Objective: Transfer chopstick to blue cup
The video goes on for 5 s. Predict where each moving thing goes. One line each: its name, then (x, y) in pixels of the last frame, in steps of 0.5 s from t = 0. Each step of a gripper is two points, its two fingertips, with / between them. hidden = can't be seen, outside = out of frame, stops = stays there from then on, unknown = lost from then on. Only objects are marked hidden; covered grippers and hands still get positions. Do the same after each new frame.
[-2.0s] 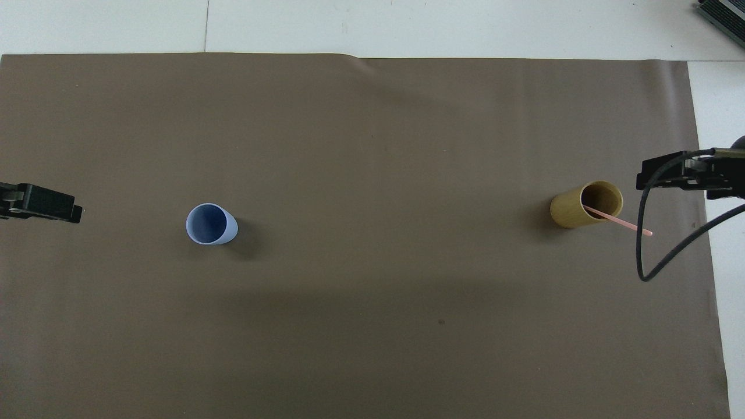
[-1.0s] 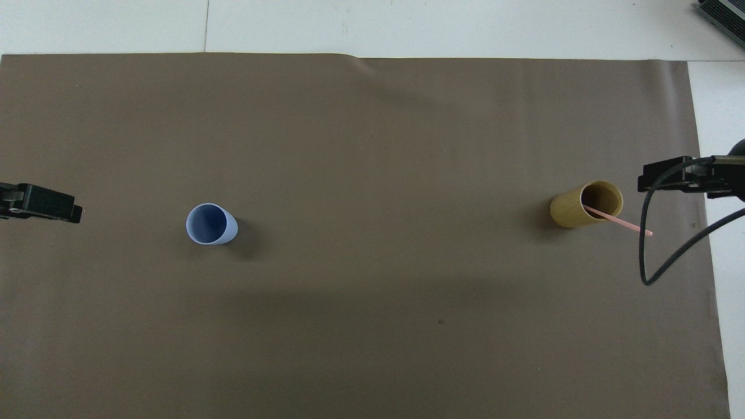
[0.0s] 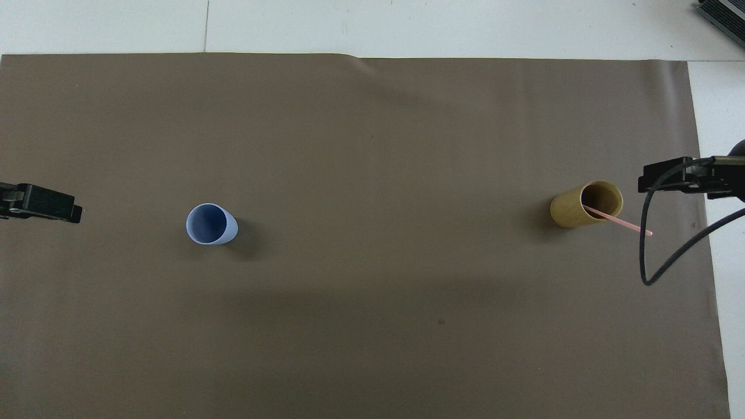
blue cup: (212, 225) (212, 225) (212, 225) (212, 225) (212, 225) (212, 225) (212, 225) (212, 225) (216, 224) (230, 205) (339, 236)
robot's left gripper: (72, 214)/(4, 211) (72, 214)/(4, 211) (72, 214)/(4, 211) (72, 214)/(4, 211) (102, 221)/(36, 213) (163, 219)/(109, 215) (207, 229)/(161, 226) (213, 232)/(176, 229) (199, 221)/(196, 221) (237, 202)/(235, 202) (344, 247)/(342, 247)
robot's right gripper: (709, 189)/(643, 184) (709, 189)/(643, 184) (709, 189)/(643, 184) (709, 189)/(643, 184) (709, 189)/(643, 184) (709, 189)/(643, 184) (709, 189)/(643, 184) (705, 188)/(641, 182) (706, 188)/(642, 183) (711, 188)/(647, 183) (685, 202)/(627, 199)

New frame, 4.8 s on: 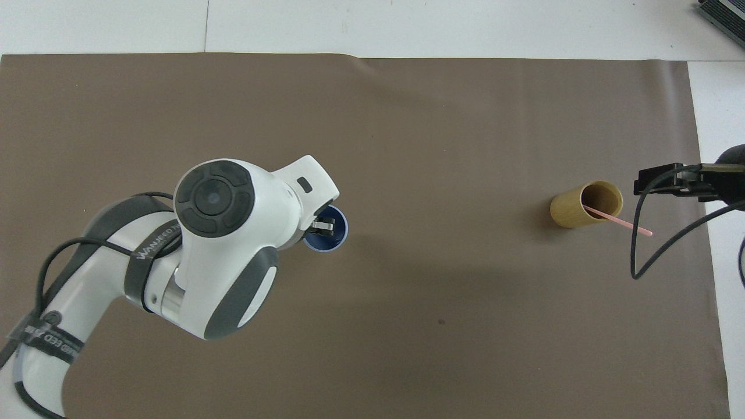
blue cup: (325, 228) (365, 249) (387, 256) (395, 255) stops
pink chopstick: (613, 219) (613, 219) (613, 219) (613, 219) (613, 219) (613, 218) (617, 214) (632, 208) (647, 207) (552, 221) (462, 242)
robot's left gripper: (307, 226)/(305, 226) (363, 255)/(361, 255) (374, 252)/(372, 252) (382, 258)/(378, 257) (392, 243)/(354, 245) (275, 208)/(221, 209) (155, 212)/(99, 210) (83, 201)/(16, 197) (69, 202)/outside (64, 204)/outside (55, 208)/outside
robot's right gripper: (699, 193)/(637, 188) (680, 208)/(627, 212) (661, 222)/(617, 230) (645, 219)/(617, 226) (632, 227)/(620, 230) (630, 225)/(626, 226) (651, 218)/(647, 219) (678, 217)/(674, 217) (680, 223)/(675, 223) (558, 235)/(552, 235) (477, 257)/(472, 256)

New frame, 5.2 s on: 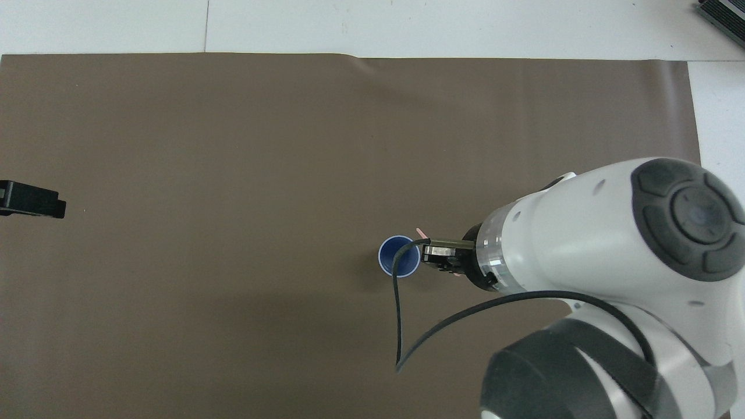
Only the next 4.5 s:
pink chopstick: (436, 250) (409, 279) stops
robot's right gripper: (451, 265)/(446, 264) (423, 293)/(418, 292) (418, 295)/(413, 295) (429, 286)/(418, 286) (440, 278)/(415, 277) (514, 244)/(456, 237) (596, 222)/(529, 210) (678, 204)/(607, 195) (693, 202)/(623, 191) (693, 199)/(623, 192)

